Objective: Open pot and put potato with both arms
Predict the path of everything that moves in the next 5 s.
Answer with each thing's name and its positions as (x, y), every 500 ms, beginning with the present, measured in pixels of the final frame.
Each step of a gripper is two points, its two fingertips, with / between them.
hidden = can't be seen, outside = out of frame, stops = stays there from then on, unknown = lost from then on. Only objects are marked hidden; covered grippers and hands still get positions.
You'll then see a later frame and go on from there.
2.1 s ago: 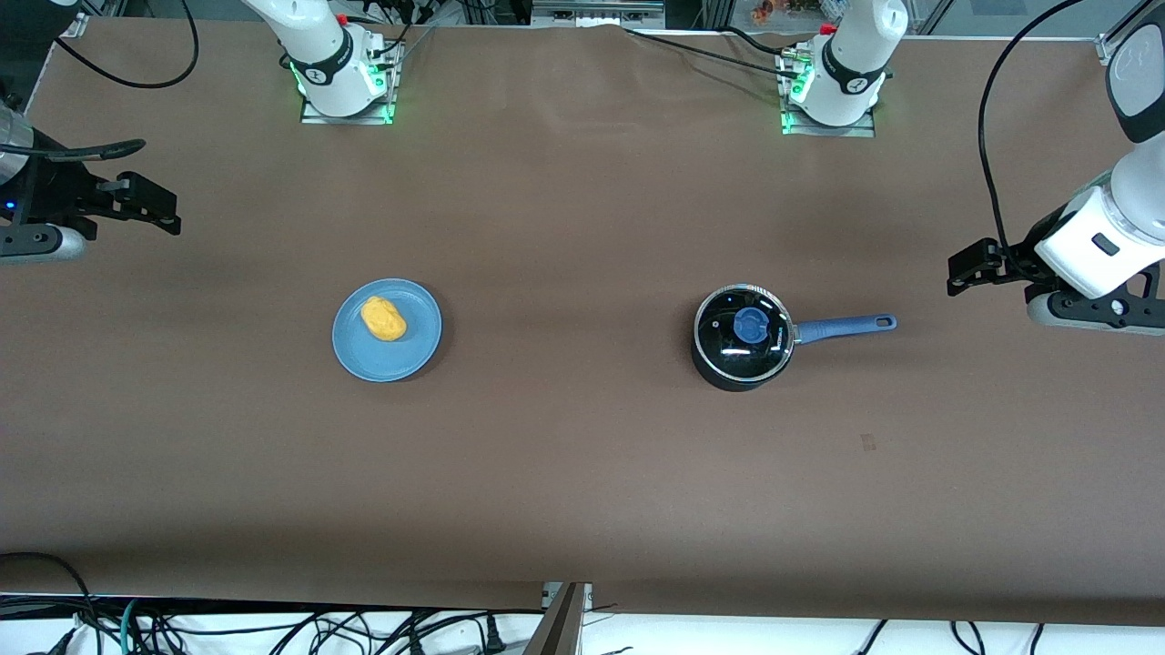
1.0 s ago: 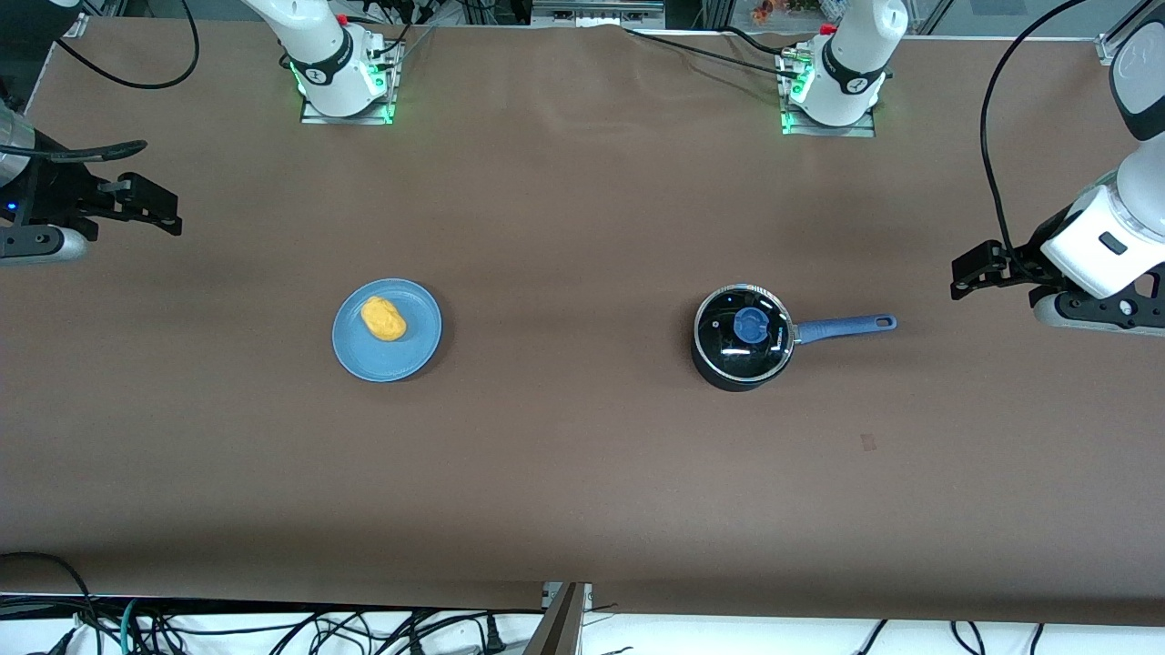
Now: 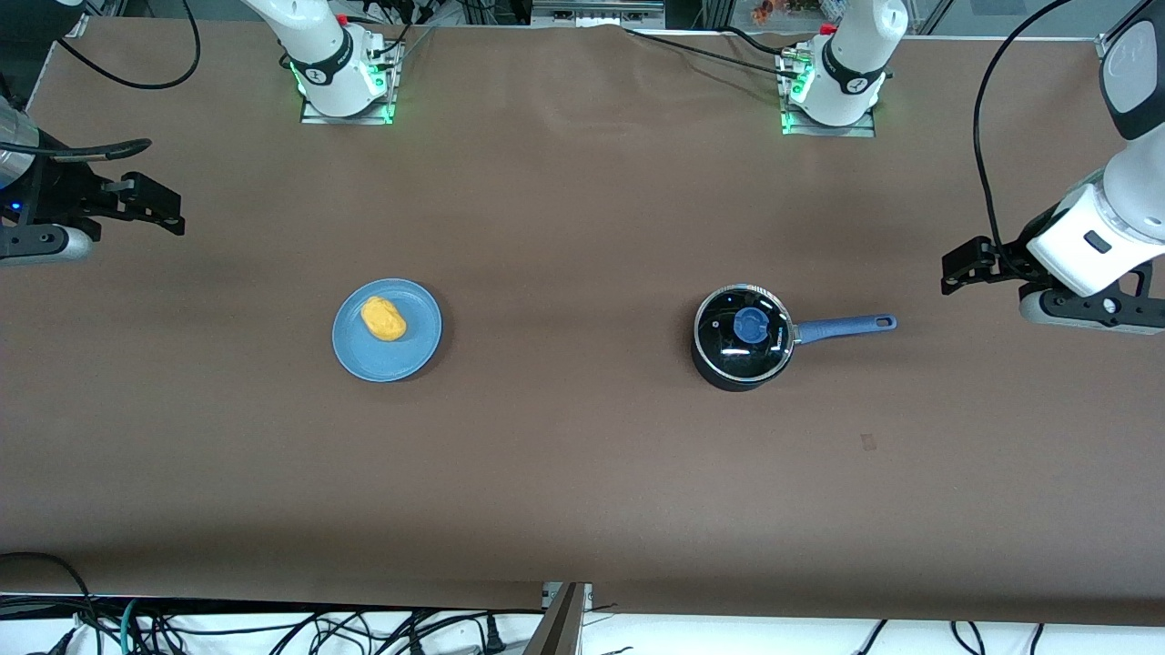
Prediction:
glass lid with blue knob: (745, 331) (745, 331) (745, 331) (745, 331) (745, 331) (745, 331) (747, 331) (750, 331) (859, 330) (915, 335) (942, 342)
robot's left gripper: (946, 287)/(1018, 295) (893, 300)/(958, 309) (808, 291)/(869, 291) (755, 317)/(808, 316) (721, 318)/(772, 318) (721, 319)/(772, 319) (728, 320)/(759, 320) (735, 316)/(759, 316) (837, 316)/(861, 320) (982, 321)/(1005, 329) (961, 326)/(981, 335)
robot's right gripper: (103, 233)/(179, 228) (106, 233)/(182, 228) (133, 247)/(205, 240) (181, 273)/(248, 263) (255, 298)/(315, 281) (287, 306)/(343, 286) (328, 311)/(375, 286) (351, 314)/(390, 284) (354, 324)/(390, 292) (361, 331)/(396, 299) (370, 330)/(393, 309)

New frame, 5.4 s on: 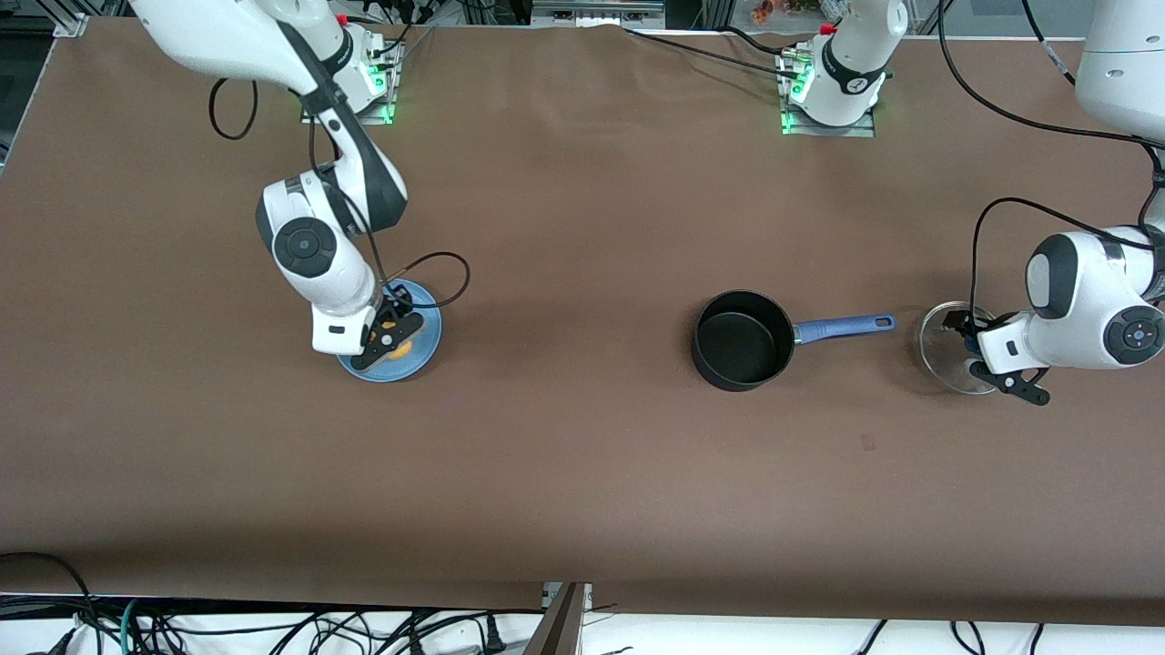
yellow potato: (391, 337) (498, 330) (595, 336) (655, 342) (695, 327) (709, 326) (722, 325) (733, 337) (737, 361) stops
robot's left gripper: (961, 331)/(980, 340) (969, 343)/(1012, 361) (984, 350)/(1038, 371) (949, 343)/(1009, 361) (981, 334)/(1049, 346) (1021, 288)/(1099, 300) (1004, 287)/(1081, 301) (979, 267)/(1058, 276) (974, 254)/(1053, 259) stops
robot's right gripper: (371, 344)/(398, 325) (483, 326)/(516, 316) (581, 327)/(615, 329) (644, 332)/(677, 335) (688, 319)/(721, 319) (709, 313)/(739, 310) (717, 319)/(747, 316) (719, 320)/(759, 314) (695, 322)/(745, 318) (578, 341)/(636, 333) (394, 322)/(459, 306)

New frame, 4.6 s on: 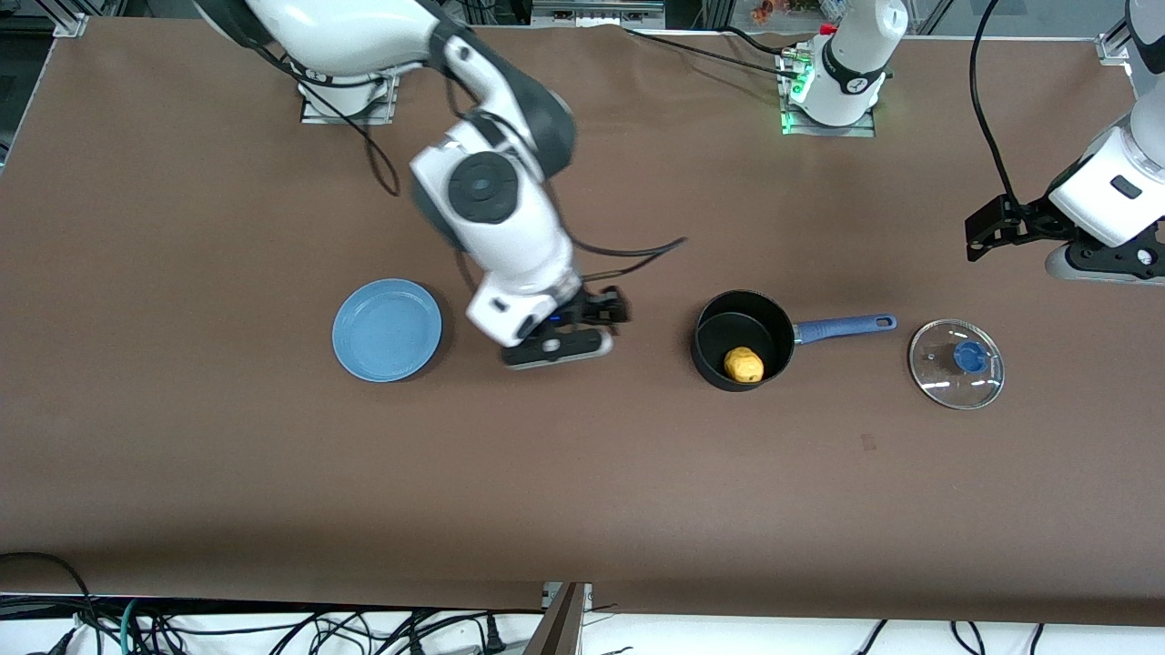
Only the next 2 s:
robot's right gripper: (552, 341)/(611, 331) (365, 315)/(431, 297) (203, 259)/(277, 246) (135, 208)/(214, 202) (120, 198)/(196, 197)

